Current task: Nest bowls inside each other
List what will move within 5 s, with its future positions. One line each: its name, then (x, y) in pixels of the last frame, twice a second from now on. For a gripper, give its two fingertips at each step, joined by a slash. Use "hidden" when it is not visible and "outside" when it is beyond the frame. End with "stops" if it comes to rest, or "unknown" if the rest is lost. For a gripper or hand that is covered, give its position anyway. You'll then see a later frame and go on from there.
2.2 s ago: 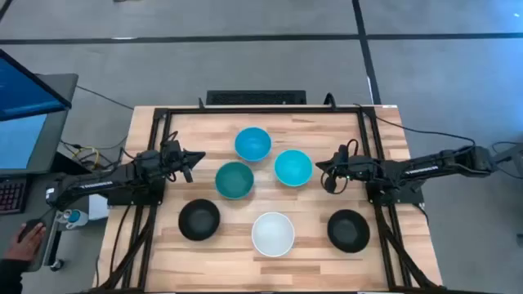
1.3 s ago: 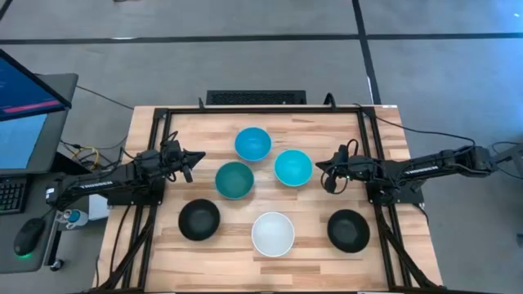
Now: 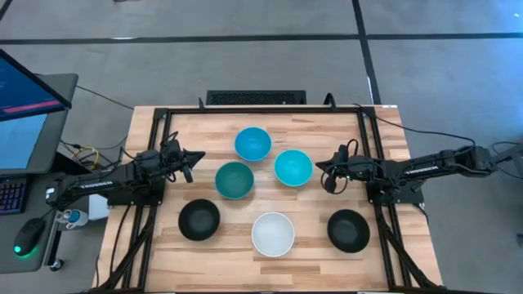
robot's left gripper: (206, 154)/(206, 154) (206, 152)/(206, 152) (201, 141)/(201, 141) (211, 128)/(211, 128) (218, 131)/(218, 131) (225, 140)/(225, 140) (218, 155)/(219, 157) (206, 180)/(207, 182) (190, 197)/(191, 200) (191, 200)/(191, 203) (196, 199)/(196, 202)
robot's right gripper: (315, 164)/(316, 164) (314, 163)/(314, 162) (303, 163)/(303, 162) (310, 141)/(310, 140) (306, 141)/(306, 140) (304, 157)/(304, 156) (308, 154)/(310, 150) (304, 164)/(306, 158) stops

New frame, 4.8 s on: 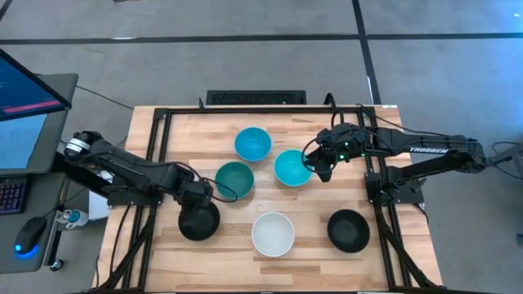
black bowl: (199, 220) (199, 220) (199, 219) (199, 217) (199, 217) (199, 217) (199, 217) (199, 218) (205, 217) (214, 201) (223, 181)
robot's left gripper: (195, 202)/(195, 205) (197, 197)/(198, 199) (198, 203)/(198, 205) (199, 200)/(199, 201) (206, 206)/(206, 207) (199, 193)/(200, 197) (199, 194)/(200, 198) (204, 198)/(204, 201) (204, 200)/(204, 200) (213, 186)/(213, 186) (220, 158)/(220, 158)

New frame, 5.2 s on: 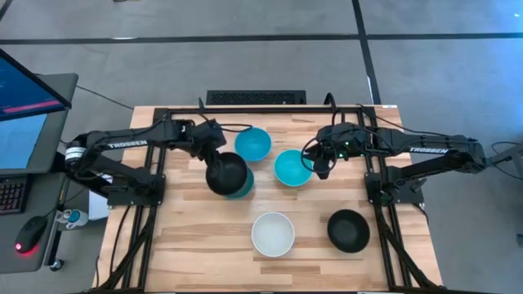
black bowl: (226, 174) (232, 176) (233, 176) (233, 178) (233, 182) stops
robot's left gripper: (221, 158)/(221, 158) (227, 163)/(227, 163) (228, 158)/(228, 158) (230, 164)/(230, 164) (229, 168)/(230, 169) (229, 167)/(230, 169) (231, 167)/(231, 169) (239, 160)/(239, 163) (236, 137)/(237, 139) (239, 141)/(240, 143) (239, 132)/(240, 134)

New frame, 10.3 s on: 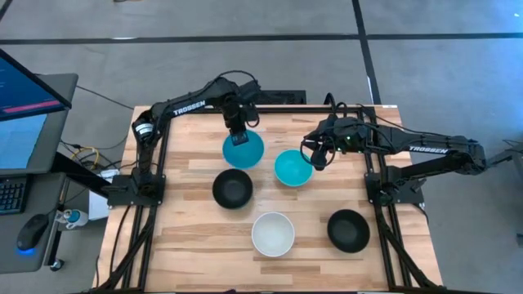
black bowl: (233, 189) (233, 189) (233, 189) (233, 189) (233, 190) (233, 190) (231, 193) hidden (234, 194) (234, 198) (235, 199)
blue bowl: (244, 149) (239, 161) (234, 173) (230, 185) (231, 188) (232, 190) (231, 192) (232, 193) (231, 193) (233, 196) (234, 197)
robot's left gripper: (240, 137)/(240, 137) (233, 138)/(233, 138) (223, 156)/(223, 156) (227, 169)/(227, 169) (225, 168)/(225, 168) (228, 176)/(228, 176) (225, 178)/(226, 180) (233, 173)/(234, 175) (226, 173)/(227, 176) (229, 180)/(230, 183) (236, 175)/(237, 178)

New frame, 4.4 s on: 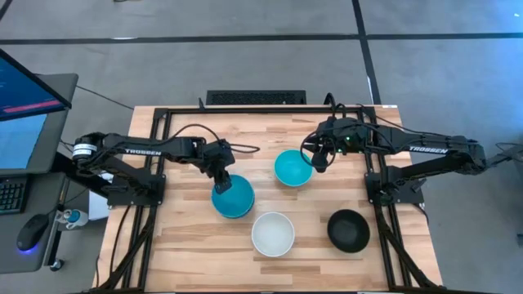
turquoise bowl: (293, 167) (293, 167) (293, 167) (293, 167) (293, 167) (293, 167) (293, 167) (292, 168) (291, 169) (286, 167) (281, 166)
robot's left gripper: (229, 179)/(230, 181) (236, 176)/(237, 178) (240, 164)/(241, 167) (244, 139)/(245, 141) (242, 132)/(243, 135) (240, 127)/(241, 129) (245, 127)/(245, 129) (247, 134)/(247, 136) stops
robot's right gripper: (302, 147)/(304, 141) (302, 147)/(304, 141) (302, 147)/(304, 142) (304, 161)/(306, 156) (303, 149)/(306, 145) (302, 153)/(305, 148) (303, 156)/(306, 152) (300, 160)/(302, 155) (300, 160)/(302, 155) (301, 157)/(301, 157) (292, 156)/(293, 156)

